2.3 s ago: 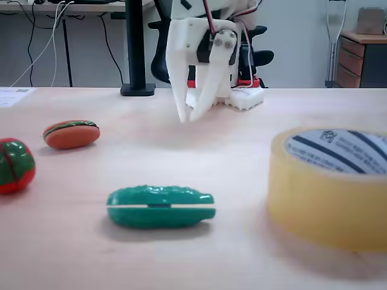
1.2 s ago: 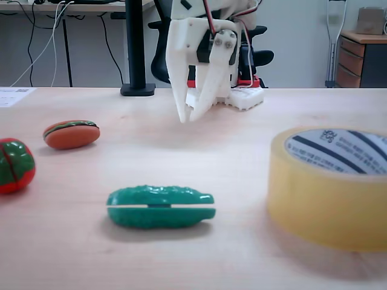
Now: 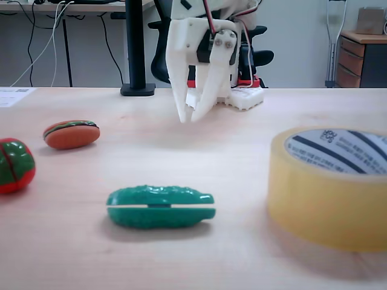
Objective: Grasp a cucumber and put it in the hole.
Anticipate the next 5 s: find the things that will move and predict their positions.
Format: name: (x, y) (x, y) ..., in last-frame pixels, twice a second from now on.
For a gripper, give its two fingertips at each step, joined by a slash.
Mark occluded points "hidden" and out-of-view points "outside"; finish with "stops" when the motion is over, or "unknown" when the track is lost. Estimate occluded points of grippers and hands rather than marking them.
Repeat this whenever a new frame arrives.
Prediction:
white robot gripper: (183, 122)/(193, 121) (173, 97)/(186, 99) (154, 47)/(171, 50) outside outside (146, 143)/(182, 154) (149, 163)/(180, 166) (153, 188)/(178, 182) (157, 213)/(176, 198) (161, 219)/(177, 199) (165, 222)/(178, 199)

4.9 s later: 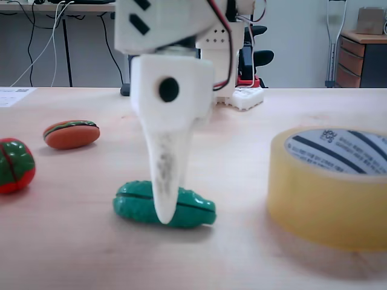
green toy cucumber: (164, 205) (165, 198) (165, 181) (165, 131) (208, 57) (291, 12) (341, 5) (368, 73) (357, 180) (350, 181) (350, 181)
white robot gripper: (165, 223)/(178, 201) (167, 217)/(179, 195) (165, 200)/(179, 180) (158, 146)/(181, 133) (195, 66)/(227, 65) (253, 21)/(289, 28) outside outside outside outside (253, 42)/(328, 33)

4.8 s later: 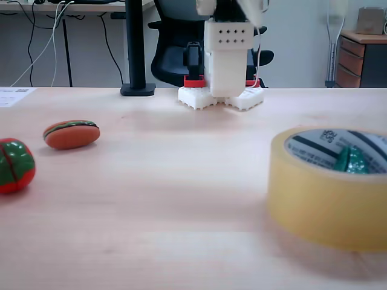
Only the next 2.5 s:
white robot gripper: (259, 28)/(340, 17) (243, 64)/(308, 56) (226, 99)/(276, 95) (218, 119)/(246, 117) (217, 126)/(229, 123) (217, 126)/(225, 123)

